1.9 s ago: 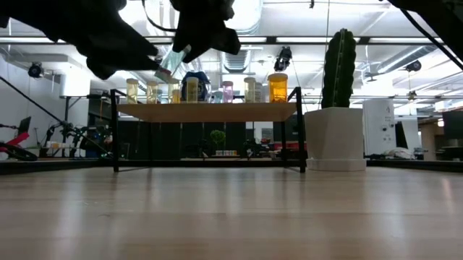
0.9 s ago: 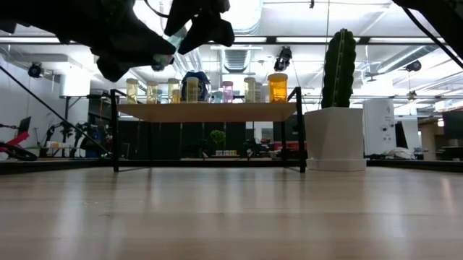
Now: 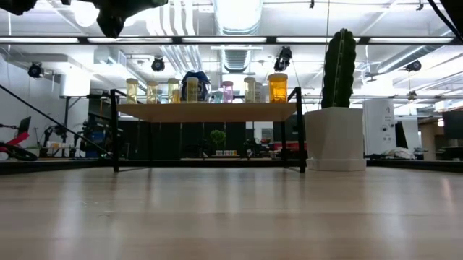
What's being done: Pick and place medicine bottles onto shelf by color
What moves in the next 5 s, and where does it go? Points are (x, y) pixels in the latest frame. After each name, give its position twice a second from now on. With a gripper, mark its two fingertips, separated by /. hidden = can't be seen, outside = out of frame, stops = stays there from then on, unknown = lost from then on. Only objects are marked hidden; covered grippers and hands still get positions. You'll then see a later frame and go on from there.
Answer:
translucent green medicine bottle: (160, 1) (161, 1) (161, 1) (183, 33) (205, 65) (216, 84) (220, 90) stops
robot's left gripper: outside outside outside (165, 10)/outside outside outside outside outside outside outside (103, 22)/(103, 21)
robot's right gripper: outside outside outside (205, 19)/(210, 24) (209, 63)/(216, 65) (214, 72)/(221, 74) (217, 77)/(226, 79) (212, 68)/(225, 72) outside outside outside

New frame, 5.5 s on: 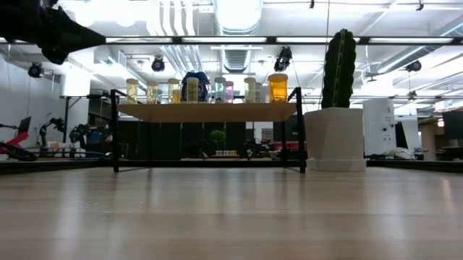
robot's left gripper: (108, 42)/(108, 42) (111, 59)/(111, 59) (110, 84)/(110, 84) (108, 101)/(108, 101) (108, 102)/(108, 102) (114, 72)/(114, 72) (116, 77)/(116, 77) (117, 81)/(117, 81) (117, 85)/(117, 85) stops
robot's right gripper: outside outside (333, 14)/(338, 28) (353, 62)/(350, 70) stops

